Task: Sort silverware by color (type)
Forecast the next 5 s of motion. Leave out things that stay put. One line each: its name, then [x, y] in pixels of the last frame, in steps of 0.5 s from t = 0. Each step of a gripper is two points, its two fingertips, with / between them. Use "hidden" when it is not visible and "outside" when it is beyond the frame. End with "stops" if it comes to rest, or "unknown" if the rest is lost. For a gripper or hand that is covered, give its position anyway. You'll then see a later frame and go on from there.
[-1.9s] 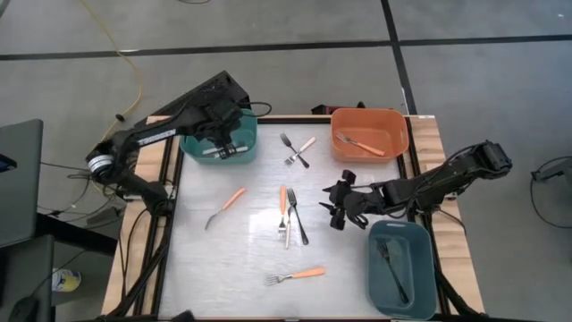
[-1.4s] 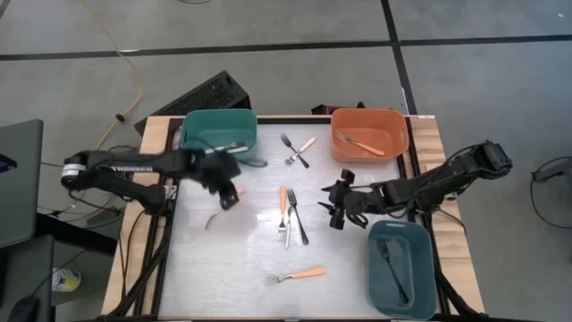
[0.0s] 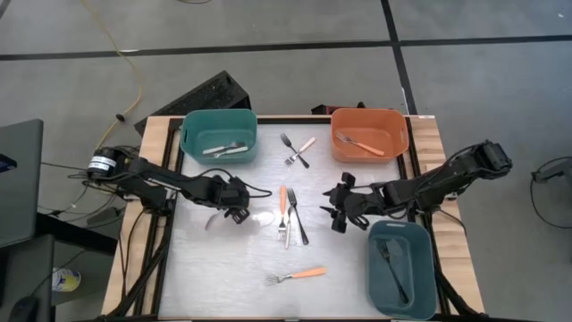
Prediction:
orange-handled fork: [226, 207] [234, 197] [244, 185] [255, 174] [265, 163] [271, 157] [276, 152] [282, 147] [330, 127] [356, 119] [363, 138]
robot's left gripper: [235, 198]/[241, 206] [247, 194]/[248, 195] [259, 168]/[260, 170] [274, 160]/[274, 161] [276, 153]/[276, 154] [275, 157]/[275, 159] [275, 154]/[276, 155] [268, 141]/[270, 149] [248, 109]/[253, 114] [242, 103]/[247, 107] [254, 124]/[256, 130]
robot's right gripper: [320, 207]/[323, 194] [319, 207]/[322, 194] [310, 189]/[313, 176] [301, 160]/[303, 150] [292, 159]/[296, 150] [275, 158]/[277, 148] [268, 152]/[269, 148] [291, 125]/[291, 123] [346, 101]/[347, 101] [374, 106]/[376, 107] [373, 115]/[376, 116]

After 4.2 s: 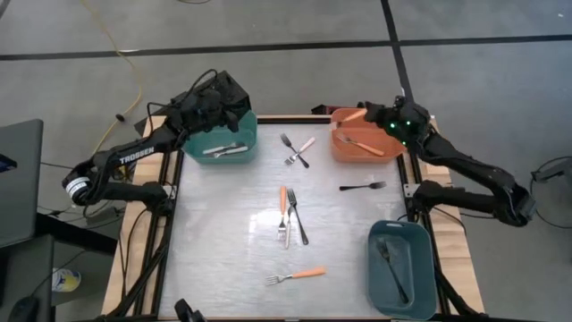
orange-handled fork: [352, 117] [360, 121] [365, 146] [367, 151] [367, 156] [367, 156] [367, 156] [367, 156] hidden [367, 156] [367, 156]
black fork: [363, 186] [363, 186] [363, 186] [363, 186] [363, 186] [363, 186] [363, 186] [363, 188] [351, 189] [347, 211] [371, 248]
robot's left gripper: [243, 104]/[248, 107] [247, 111]/[250, 115] [260, 142]/[261, 148] [267, 153]/[267, 160] [266, 147]/[268, 153] [265, 151]/[268, 156] [267, 155]/[269, 162] [267, 158]/[270, 165] [264, 171]/[266, 177] stops
robot's right gripper: [365, 103]/[367, 104] [381, 105]/[383, 106] [370, 130]/[378, 132] [374, 121]/[389, 122] [344, 167]/[350, 155] [349, 196]/[348, 182] [364, 197]/[362, 182] [362, 192]/[362, 187] [349, 190]/[349, 190] [342, 210]/[342, 210] [375, 253]/[375, 253]

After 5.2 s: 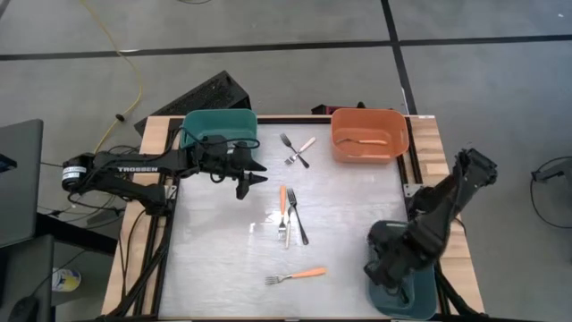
robot's left gripper: [267, 170]/[268, 178] [267, 169]/[269, 176] [267, 162]/[270, 168] [264, 155]/[269, 160] [253, 171]/[259, 174] [248, 178]/[252, 184] [278, 189]/[279, 197] [291, 199]/[295, 205] [292, 199]/[298, 206] [290, 203]/[296, 210] [286, 209]/[291, 215]
robot's right gripper: [386, 260]/[386, 260] [394, 267]/[395, 267] [396, 265]/[407, 259] [370, 200]/[376, 192] [324, 171]/[329, 160] [311, 201]/[320, 193] [322, 221]/[333, 213] [354, 209]/[361, 196] [360, 195]/[365, 181] [360, 191]/[364, 177] [358, 189]/[363, 176]

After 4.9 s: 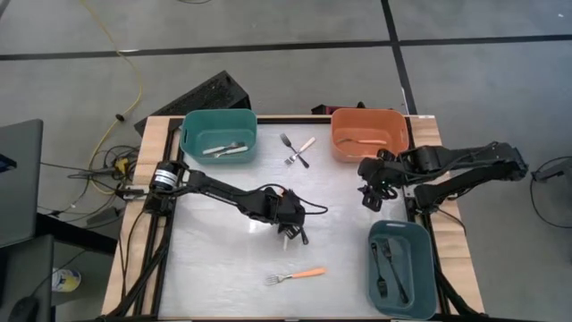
orange-handled fork: [282, 213] [268, 208] stops
white-handled fork: [287, 228] hidden [277, 228] [277, 228] [277, 228] [275, 230] [275, 225] [276, 220] [276, 211] [276, 201] [269, 186]
robot's left gripper: [288, 208]/[293, 215] [287, 214]/[287, 214] [273, 174]/[273, 174] [244, 175]/[244, 175] [251, 195]/[251, 195] [252, 201]/[252, 201] [254, 205]/[255, 207] [267, 200]/[272, 210] [267, 199]/[272, 211] [268, 200]/[269, 202] [267, 195]/[267, 196]
robot's right gripper: [358, 190]/[363, 176] [353, 186]/[359, 173] [338, 184]/[346, 174] [304, 209]/[308, 196] [295, 219]/[293, 206] [289, 217]/[288, 209] [290, 210]/[290, 210] [293, 196]/[293, 196] [295, 192]/[295, 191] [296, 190]/[296, 190] [296, 193]/[297, 187]

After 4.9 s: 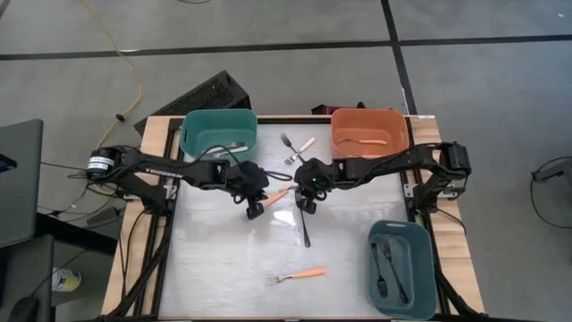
orange-handled fork: [265, 205] [265, 205] [265, 205] [265, 205] [265, 205] [266, 205] [266, 206] [268, 209] [272, 213] [296, 192] [341, 148]
white-handled fork: [275, 193] [244, 159] [225, 141] stops
robot's left gripper: [269, 197]/[269, 198] [241, 166]/[241, 166] [217, 141]/[217, 142] [212, 138]/[212, 140] [200, 125]/[206, 135] [242, 164]/[246, 171] [247, 188]/[250, 197] [248, 190]/[251, 200] [255, 160]/[257, 172] [258, 157]/[257, 168] [276, 189]/[273, 199]
robot's right gripper: [295, 192]/[296, 189] [300, 188]/[305, 177] [297, 189]/[303, 179] [299, 207]/[305, 197] [307, 208]/[309, 195] [286, 198]/[283, 184] [267, 208]/[263, 197] [270, 209]/[269, 203] [274, 217]/[275, 215] [299, 196]/[300, 193] [346, 155]/[347, 152]

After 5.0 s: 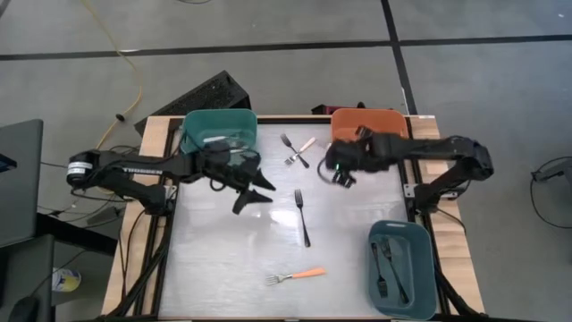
orange-handled fork: [341, 148] [368, 139] [368, 137] [364, 139] stops
black fork: [302, 217] [302, 217] [302, 217] [302, 217] [302, 217] [302, 217] [302, 217] [299, 220] [290, 217] [271, 164] [248, 148]
robot's left gripper: [276, 189]/[273, 199] [278, 186]/[278, 196] [279, 174]/[281, 182] [276, 178]/[278, 187] [289, 196]/[286, 207] [308, 206]/[302, 215] [304, 212]/[297, 219] [290, 217]/[286, 221] [286, 215]/[286, 215] [265, 162]/[265, 162] [242, 149]/[242, 149]
robot's right gripper: [346, 155]/[347, 152] [364, 136]/[365, 133] [365, 140]/[366, 136] [367, 141]/[372, 128] [352, 166]/[359, 154] [353, 184]/[360, 171] [352, 187]/[361, 176] [346, 188]/[354, 177] [346, 187]/[353, 174] [340, 179]/[347, 166] [279, 166]/[285, 156]

